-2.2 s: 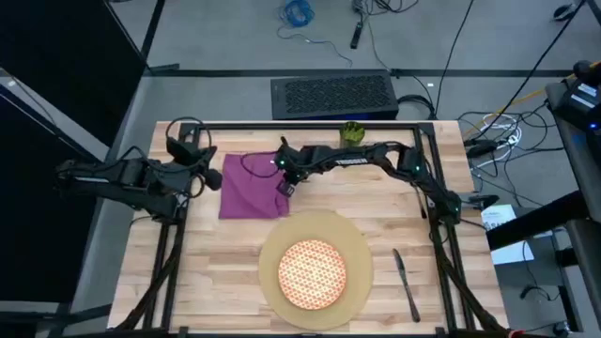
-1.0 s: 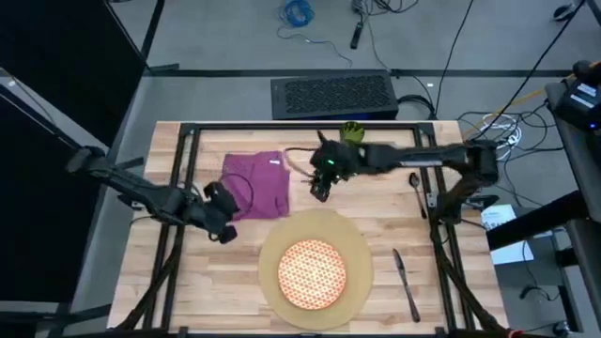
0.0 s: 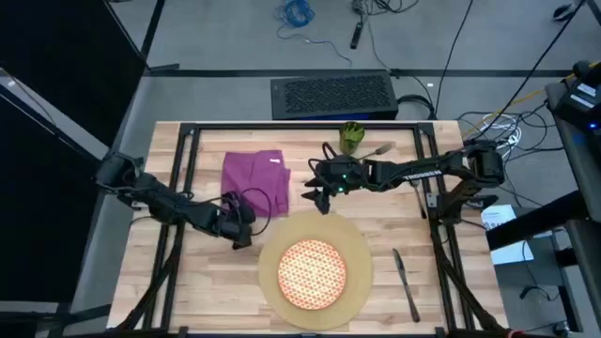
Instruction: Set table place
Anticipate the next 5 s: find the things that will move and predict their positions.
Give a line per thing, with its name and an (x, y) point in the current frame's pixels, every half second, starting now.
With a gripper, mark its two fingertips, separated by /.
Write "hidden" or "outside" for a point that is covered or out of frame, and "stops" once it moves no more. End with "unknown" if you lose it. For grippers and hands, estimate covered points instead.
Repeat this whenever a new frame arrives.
purple cloth napkin: (254, 185) (255, 183) (252, 195) (249, 202) (249, 203) (249, 202) (250, 202) (250, 202) (251, 201) (255, 200) (259, 199)
left gripper: (242, 217)/(239, 221) (243, 214)/(239, 217) (240, 225)/(237, 228) (230, 221)/(225, 230) (217, 199)/(212, 215) (217, 189)/(215, 205) (219, 187)/(217, 203) (222, 189)/(220, 202) (227, 191)/(225, 199) (232, 190)/(230, 196) (237, 189)/(235, 194)

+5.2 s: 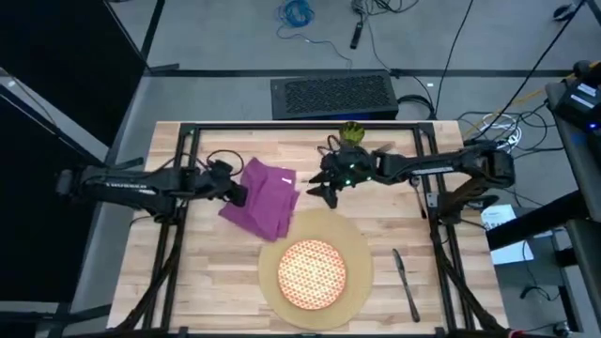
purple cloth napkin: (261, 198) (272, 203) (288, 207) (289, 207) (291, 207) (290, 207) (277, 198) (252, 220) (246, 234) (245, 244) (245, 244)
left gripper: (239, 189)/(237, 192) (270, 193)/(269, 197) (292, 194)/(290, 198) (291, 195)/(288, 200) (289, 193)/(283, 205) (279, 201)/(273, 210) (267, 198)/(264, 204) (245, 223)/(241, 227) (242, 241)/(235, 247) (246, 254)/(235, 264) (249, 261)/(236, 270)
right gripper: (308, 181)/(306, 192) (329, 162)/(326, 173) stops

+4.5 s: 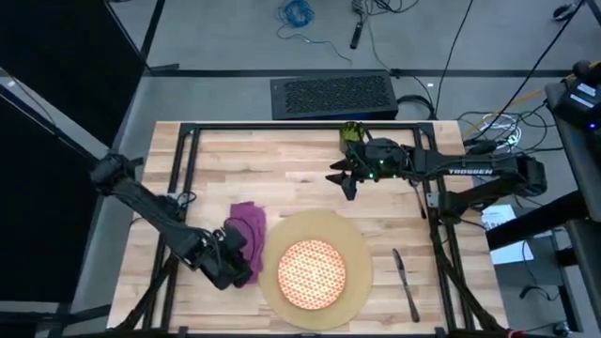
purple cloth napkin: (245, 244) (245, 244) (245, 245) (245, 245) (245, 251) (241, 263) (231, 269) stops
left gripper: (246, 254)/(235, 264) (249, 261)/(236, 270) (251, 268)/(238, 278) (249, 255)/(238, 264) (248, 260)/(242, 265) (243, 272)/(239, 275) (233, 277)/(228, 281) (235, 273)/(222, 283) (232, 191)/(239, 199) (246, 169)/(251, 178) (260, 153)/(263, 162)
right gripper: (330, 166)/(325, 177) (330, 166)/(325, 177) (330, 166)/(325, 177) (329, 166)/(325, 177) (329, 168)/(325, 179) (329, 170)/(325, 182) (329, 172)/(325, 183) (327, 171)/(324, 182) (338, 157)/(333, 167) (357, 145)/(358, 154) (371, 136)/(377, 144)

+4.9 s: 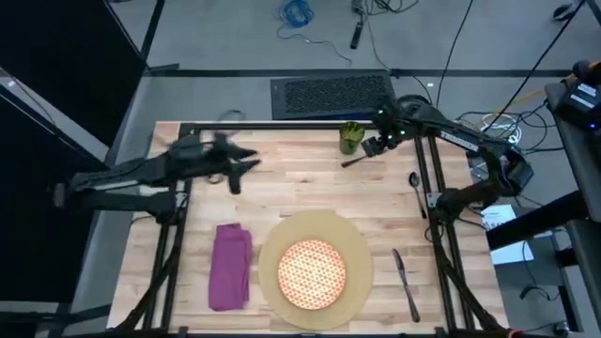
left gripper: (257, 152)/(261, 161) (269, 155)/(272, 163) (268, 153)/(271, 161) (268, 153)/(271, 161) (269, 150)/(273, 158) (269, 147)/(272, 156) stops
right gripper: (372, 135)/(377, 143) (366, 138)/(377, 147) (369, 138)/(379, 146) (387, 145)/(395, 155) (397, 164)/(405, 174) (401, 181)/(411, 188) (398, 220)/(411, 224) (396, 260)/(412, 261) (396, 277)/(412, 276) (399, 281)/(410, 279) (401, 279)/(406, 278)

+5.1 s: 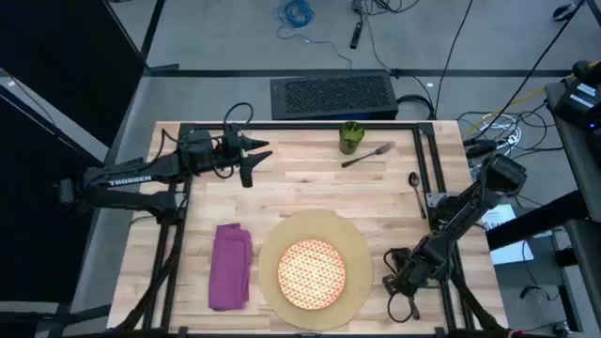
metal table knife: (405, 284) (393, 274) (381, 264) (378, 260) stops
right gripper: (401, 279)/(406, 278) (390, 270)/(394, 269) (379, 262)/(383, 261) (375, 259)/(380, 258) (377, 250)/(391, 248) (379, 267)/(393, 265) (377, 278)/(391, 276) (377, 279)/(389, 277) (379, 278)/(387, 276) (379, 273)/(386, 273) (379, 244)/(392, 246)

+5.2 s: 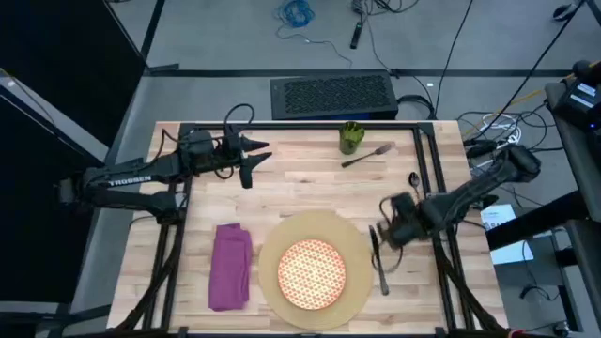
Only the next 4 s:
right gripper: (379, 233)/(394, 235) (388, 208)/(403, 210) (397, 183)/(411, 186) (400, 185)/(414, 186) (403, 186)/(417, 186) (406, 186)/(420, 186) (409, 187)/(421, 185) stops

